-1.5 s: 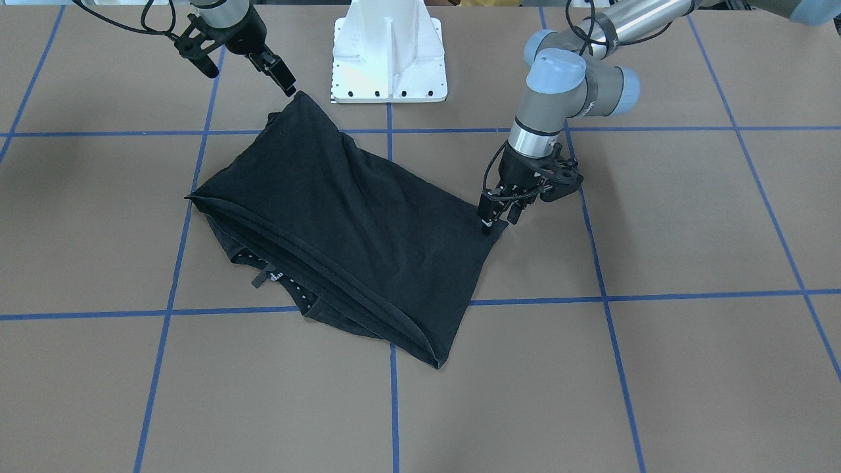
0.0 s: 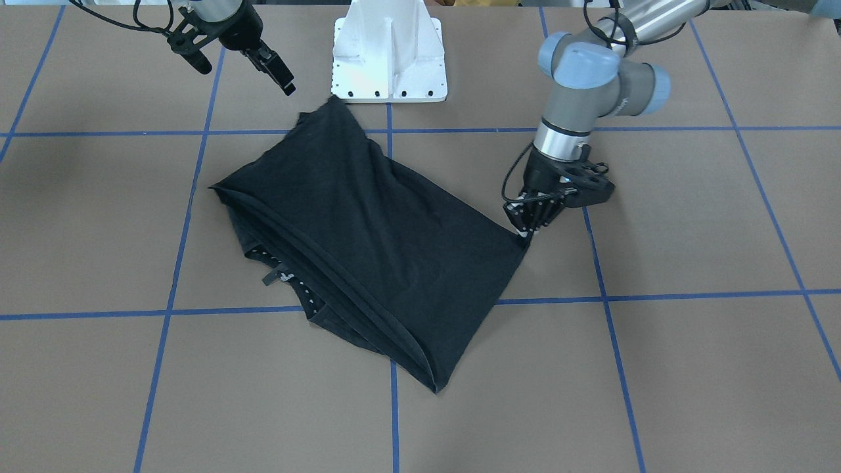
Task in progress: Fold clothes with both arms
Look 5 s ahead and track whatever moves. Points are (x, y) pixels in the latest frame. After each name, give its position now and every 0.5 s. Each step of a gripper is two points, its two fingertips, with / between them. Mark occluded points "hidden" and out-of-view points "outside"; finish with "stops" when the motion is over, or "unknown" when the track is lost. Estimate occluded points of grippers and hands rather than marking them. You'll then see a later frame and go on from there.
black T-shirt: (371, 244) (384, 287) (392, 309) (396, 315) (398, 318) (398, 318) (398, 318) (398, 318) (398, 318) (398, 318) (389, 309)
robot's left gripper: (521, 247)/(521, 247) (513, 347)/(513, 348) (501, 430)/(496, 431) (522, 402)/(483, 406) (541, 372)/(495, 376) (540, 368)/(496, 374) (540, 367)/(497, 373) (543, 365)/(501, 373) (542, 365)/(500, 372) (542, 362)/(500, 370) (537, 278)/(504, 279)
robot's right gripper: (291, 92)/(265, 70) (285, 95)/(259, 71) (282, 103)/(258, 79) (305, 129)/(281, 106) (329, 166)/(312, 145) (333, 189)/(312, 169) (334, 201)/(313, 182) (334, 207)/(316, 190) (335, 204)/(326, 197) (332, 198)/(331, 197) (321, 183)/(320, 182)

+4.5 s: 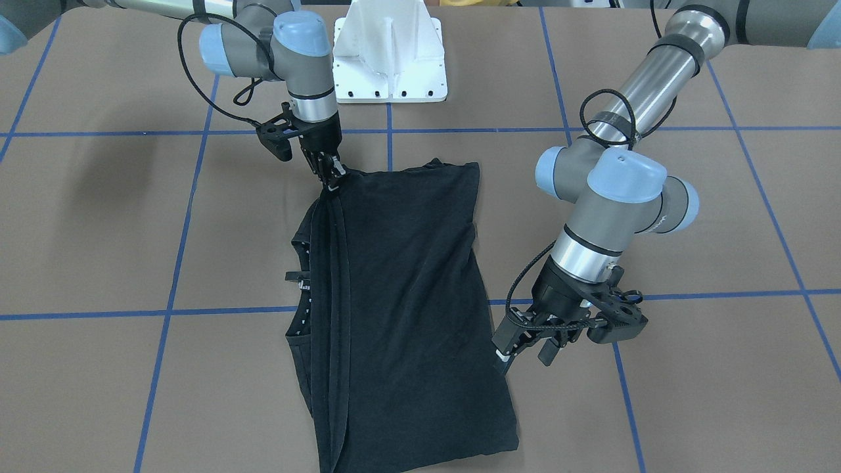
black T-shirt: (398, 318) (389, 309) (379, 300) (375, 296) (375, 295) (374, 294) (374, 294) (374, 294) (374, 294) (372, 289) (362, 269)
robot's left gripper: (542, 362)/(501, 369) (535, 275)/(503, 276) (486, 172)/(463, 175) (466, 148)/(445, 154) (458, 139)/(438, 145) (454, 137)/(436, 143) (452, 140)/(436, 145) (452, 142)/(435, 147) (451, 146)/(436, 151) (440, 147)/(440, 147) (444, 113)/(443, 113)
robot's right gripper: (332, 198)/(331, 197) (321, 183)/(319, 182) (309, 169)/(307, 168) (306, 164)/(305, 163) (307, 164)/(305, 163) (306, 164)/(305, 163) (306, 164)/(305, 163) (306, 164)/(305, 163) (306, 164)/(305, 163) (306, 163)/(305, 162) (296, 126)/(295, 125)

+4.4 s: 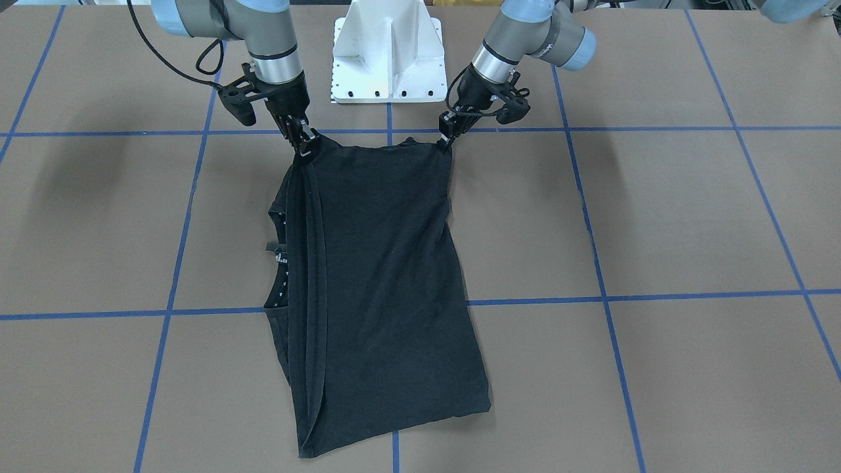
black T-shirt: (374, 294) (365, 274) (355, 255) (346, 238) (349, 254) (351, 269) (353, 282) stops
robot's left gripper: (442, 149)/(440, 150) (443, 126)/(443, 126) (442, 91)/(441, 91) (436, 166)/(436, 166) (453, 276)/(451, 276) (494, 347)/(470, 359) (501, 344)/(465, 360) (504, 329)/(469, 338) (519, 298)/(489, 300) (537, 276)/(504, 276) (545, 267)/(513, 267)
robot's right gripper: (306, 164)/(305, 163) (299, 141)/(298, 140) (292, 95)/(291, 94) (267, 145)/(266, 143) (271, 249)/(269, 248) (282, 363)/(260, 337) (294, 355)/(259, 320) (310, 269)/(275, 246) (319, 245)/(310, 240) (319, 261)/(319, 261) (309, 292)/(309, 292)

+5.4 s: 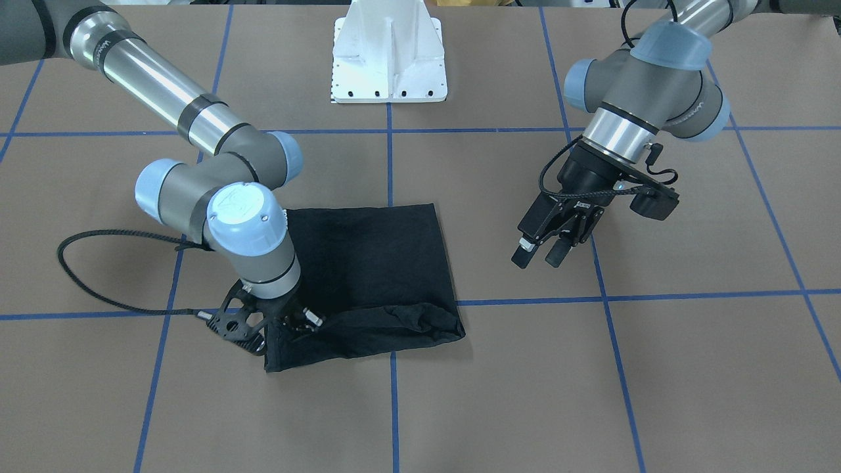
robot's left gripper: (550, 266)/(519, 265) (556, 262)/(525, 262) (559, 261)/(525, 258) (622, 258)/(576, 248) (752, 231)/(698, 212) (839, 195)/(782, 176) outside/(814, 174) outside/(817, 169) outside/(803, 165) outside/(809, 157) outside/(810, 157)
robot's right gripper: (299, 330)/(299, 330) (264, 379)/(264, 379) (220, 387)/(220, 387) (86, 354)/(64, 345) outside outside outside outside outside stops

